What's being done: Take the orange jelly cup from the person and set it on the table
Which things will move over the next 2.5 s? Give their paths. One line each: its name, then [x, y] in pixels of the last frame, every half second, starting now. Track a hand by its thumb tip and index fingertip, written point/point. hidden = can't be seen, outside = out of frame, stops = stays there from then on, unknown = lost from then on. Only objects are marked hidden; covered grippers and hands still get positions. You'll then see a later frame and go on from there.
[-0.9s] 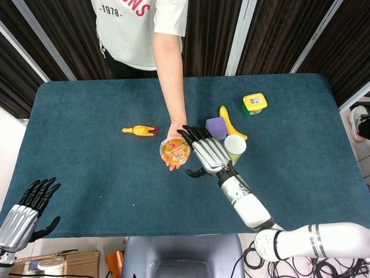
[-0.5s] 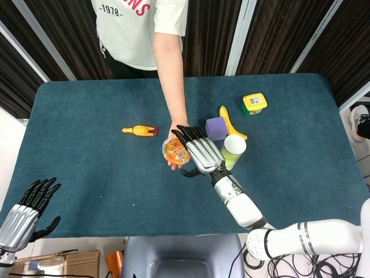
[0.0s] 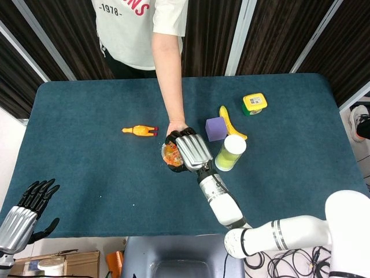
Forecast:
orange jelly cup: [175, 153] [177, 151] [205, 162] [241, 192] [245, 201] [248, 207]
right robot hand: [168, 166]/[166, 143] [171, 163]/[177, 155] [199, 177]/[207, 170] [235, 203]/[236, 192] [261, 211]/[258, 183] [276, 216]/[271, 177]

